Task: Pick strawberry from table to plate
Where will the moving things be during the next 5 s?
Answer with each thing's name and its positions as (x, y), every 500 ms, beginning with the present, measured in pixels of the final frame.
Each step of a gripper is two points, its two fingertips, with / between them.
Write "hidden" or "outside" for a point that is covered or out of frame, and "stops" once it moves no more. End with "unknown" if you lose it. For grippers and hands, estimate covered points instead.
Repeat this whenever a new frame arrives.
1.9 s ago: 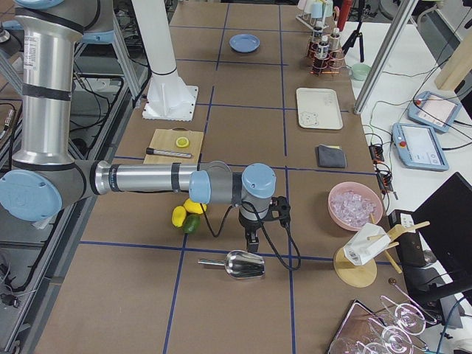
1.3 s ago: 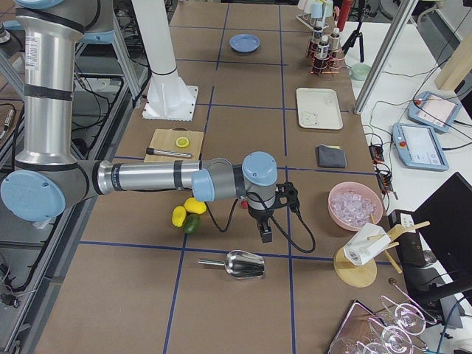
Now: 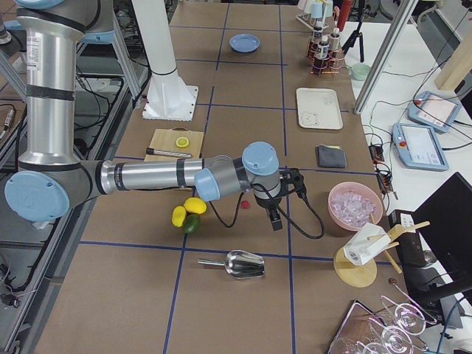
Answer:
blue plate: (244, 43) (244, 43) (244, 43) (244, 43) (244, 43) (245, 44) (249, 56) (255, 73) (260, 89) (256, 95) (252, 102)
robot's left gripper: (274, 5)/(266, 9) (264, 16)/(259, 20) (257, 29)/(254, 32) (253, 36)/(249, 39) (250, 40)/(247, 42) (249, 42)/(248, 42) (257, 44)/(257, 44) (266, 64)/(266, 64) (255, 94)/(255, 94) (251, 98)/(251, 98) (251, 98)/(251, 98)

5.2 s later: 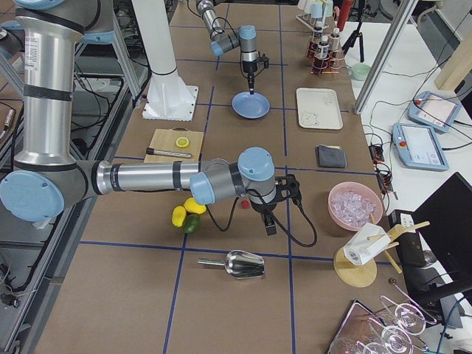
robot's left gripper: (251, 97)/(251, 98) (252, 96)/(251, 98) (267, 66)/(263, 72) (284, 19)/(278, 26) outside/(270, 3) outside/(261, 1) stops
robot's right gripper: (265, 206)/(271, 230) (265, 205)/(272, 229) (271, 189)/(280, 212) (270, 183)/(280, 204) (275, 167)/(284, 187) (268, 157)/(274, 176) (250, 171)/(254, 189) (247, 191)/(252, 208) (248, 195)/(252, 211) stops

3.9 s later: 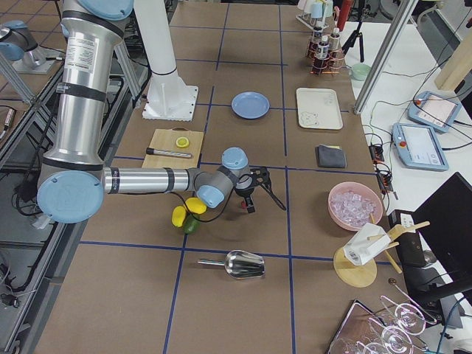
red strawberry: (245, 204) (245, 204) (245, 204) (245, 202) (250, 179) (256, 144) (259, 107) (253, 105) (248, 104) stops
robot's right gripper: (248, 195)/(252, 211) (246, 195)/(251, 210) (246, 196)/(250, 210) (247, 200)/(249, 206) (252, 173)/(254, 178) (262, 125)/(263, 130) (261, 100)/(261, 104) (252, 101)/(251, 104) stops

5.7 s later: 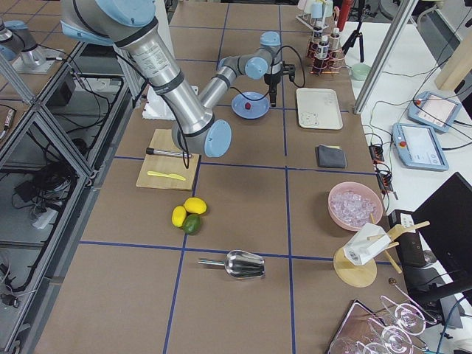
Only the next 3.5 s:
robot's right gripper: (281, 101)/(283, 114) (300, 142)/(307, 159) (279, 209)/(286, 231) (261, 232)/(264, 258) stops

